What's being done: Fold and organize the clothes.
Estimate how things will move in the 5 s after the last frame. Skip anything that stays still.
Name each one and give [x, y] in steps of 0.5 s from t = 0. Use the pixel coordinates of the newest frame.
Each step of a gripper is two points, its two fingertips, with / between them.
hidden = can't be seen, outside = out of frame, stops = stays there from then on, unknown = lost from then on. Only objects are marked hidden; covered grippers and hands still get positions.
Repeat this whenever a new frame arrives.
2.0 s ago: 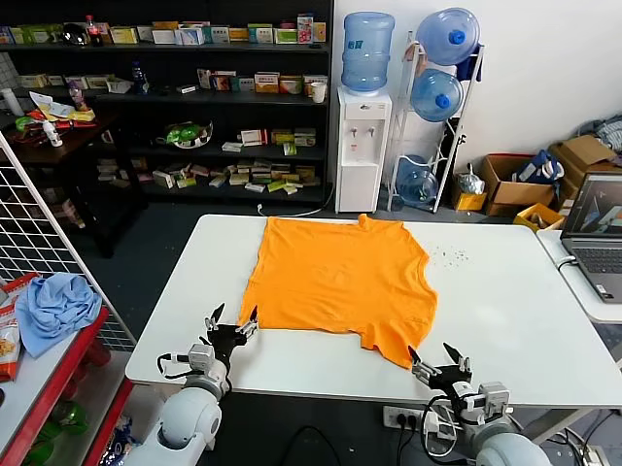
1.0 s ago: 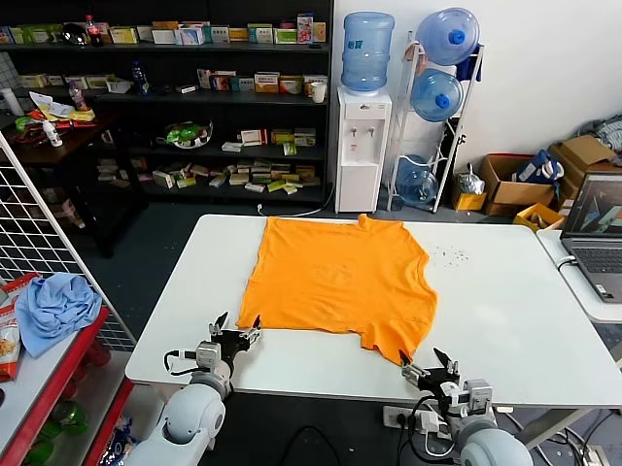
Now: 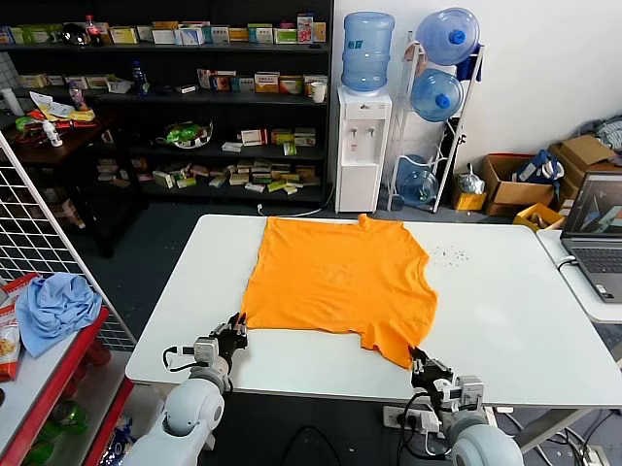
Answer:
orange T-shirt: [342, 282] [347, 288] [351, 294] [355, 299] [357, 302] [359, 304] [362, 310] [363, 303] [363, 288] stops
robot's left gripper: [236, 313]/[245, 314] [240, 321]/[242, 321] [240, 329]/[242, 329] [237, 330]/[243, 331] [235, 332]/[262, 335] [241, 344]/[263, 346] [246, 352]/[249, 352] [248, 334]/[250, 334] [261, 297]/[263, 297] [256, 290]/[267, 292] [246, 313]/[276, 317]
robot's right gripper: [415, 351]/[411, 351] [417, 352]/[415, 353] [425, 359]/[422, 359] [436, 377]/[433, 377] [438, 381]/[435, 382] [441, 380]/[438, 381] [453, 377]/[450, 378] [468, 349]/[464, 350] [462, 309]/[459, 309] [458, 304]/[443, 308] [479, 332]/[445, 340]

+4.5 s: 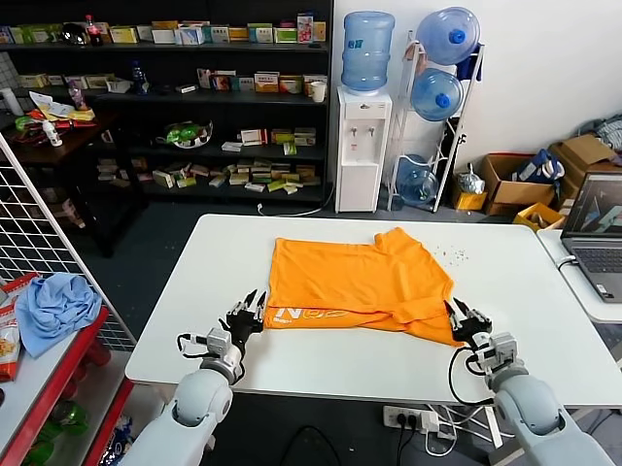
orange T-shirt: [363, 286] [363, 287] [363, 287] [363, 287] [363, 300] [362, 314] [361, 318] [361, 322] stops
robot's left gripper: [256, 290]/[267, 292] [246, 313]/[276, 317] [250, 317]/[279, 321] [258, 319]/[274, 321] [263, 331]/[265, 331] [258, 352]/[260, 352] [246, 360]/[258, 364] [237, 323]/[269, 332] [249, 277]/[280, 282] [256, 261]/[285, 265] [257, 269]/[284, 273]
robot's right gripper: [458, 304]/[443, 308] [479, 332]/[445, 340] [474, 341]/[450, 346] [464, 347]/[460, 347] [473, 348]/[470, 349] [481, 368]/[478, 369] [489, 372]/[473, 376] [489, 319]/[453, 325] [452, 271]/[422, 274] [441, 259]/[414, 260] [422, 269]/[403, 269]

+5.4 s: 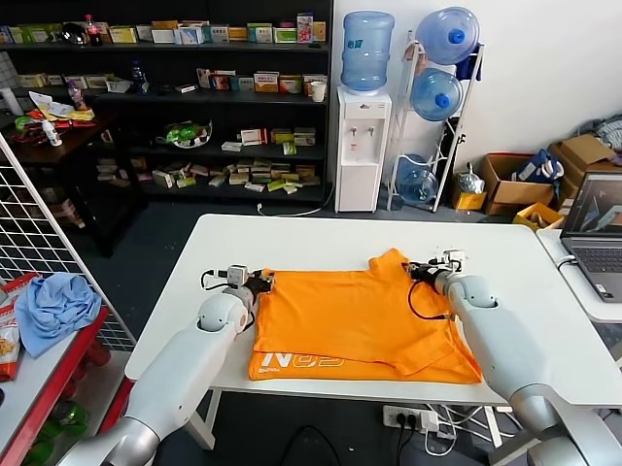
orange T-shirt: [361, 324] [358, 323] [356, 331] [358, 345] [358, 345] [358, 345] [356, 345] [325, 341] [262, 328] [266, 328] [284, 331]
robot's left gripper: [260, 273]/[274, 274] [258, 278]/[260, 278] [252, 287]/[254, 287] [260, 333]/[263, 333] [249, 336]/[271, 340] [246, 345]/[270, 346] [261, 350]/[265, 350] [236, 336]/[238, 336] [159, 301]/[162, 302] [198, 296]/[201, 296] [275, 310]/[277, 310]
robot's right gripper: [410, 268]/[403, 268] [416, 268]/[414, 268] [442, 292]/[439, 292] [448, 337]/[443, 338] [456, 340]/[431, 347] [460, 339]/[426, 348] [459, 338]/[425, 347] [457, 330]/[422, 338] [462, 313]/[426, 321] [469, 314]/[433, 320] [473, 315]/[437, 321]

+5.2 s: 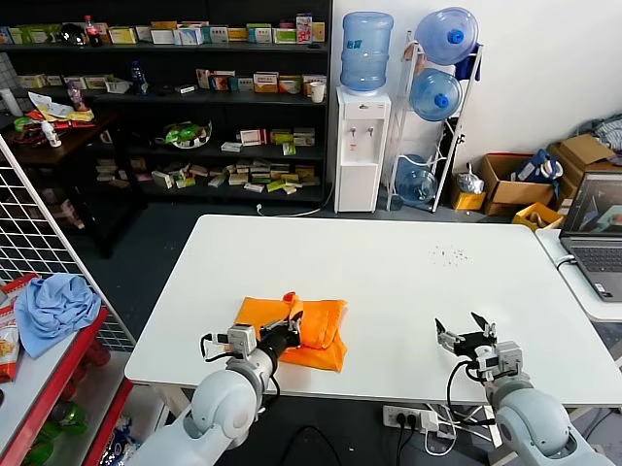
orange T-shirt: [291, 332] [291, 333] [291, 333] [292, 333] [292, 333] [292, 333] [294, 333] [236, 322] [179, 312] [125, 296] [125, 292]
robot's left gripper: [298, 312]/[300, 312] [321, 309]/[340, 309] [276, 311]/[310, 313] [233, 310]/[264, 316] [224, 315]/[253, 321] [234, 321]/[256, 326] [249, 327]/[253, 328] [216, 321]/[218, 321] [135, 307]/[138, 307] [81, 271]/[84, 273] [93, 270]/[96, 272]
robot's right gripper: [474, 316]/[438, 322] [473, 317]/[436, 322] [467, 318]/[431, 326] [458, 321]/[424, 331] [456, 322]/[423, 333] [454, 321]/[420, 332] [452, 319]/[418, 330] [448, 315]/[414, 326] [436, 314]/[403, 326] [426, 313]/[393, 325] [419, 314]/[386, 327]

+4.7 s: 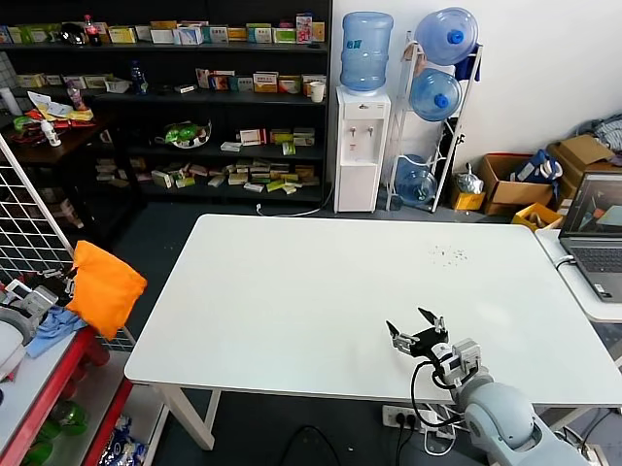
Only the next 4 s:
orange T-shirt: [105, 288] [139, 294] [172, 299] [213, 314] [267, 314] [304, 316] [315, 317] stops
robot's left gripper: [73, 263]/[76, 266] [120, 274]/[123, 276] [187, 293]/[190, 295] [252, 311]/[254, 312] [311, 310]/[314, 310] [345, 298]/[356, 298] [288, 294]/[319, 297] [217, 307]/[254, 314] [191, 307]/[229, 314]
robot's right gripper: [421, 312]/[388, 324] [419, 317]/[387, 330] [425, 319]/[392, 333] [433, 321]/[401, 334] [447, 318]/[413, 329] [455, 314]/[421, 324] [450, 309]/[416, 322] [448, 297]/[413, 310] [448, 299]/[412, 309]

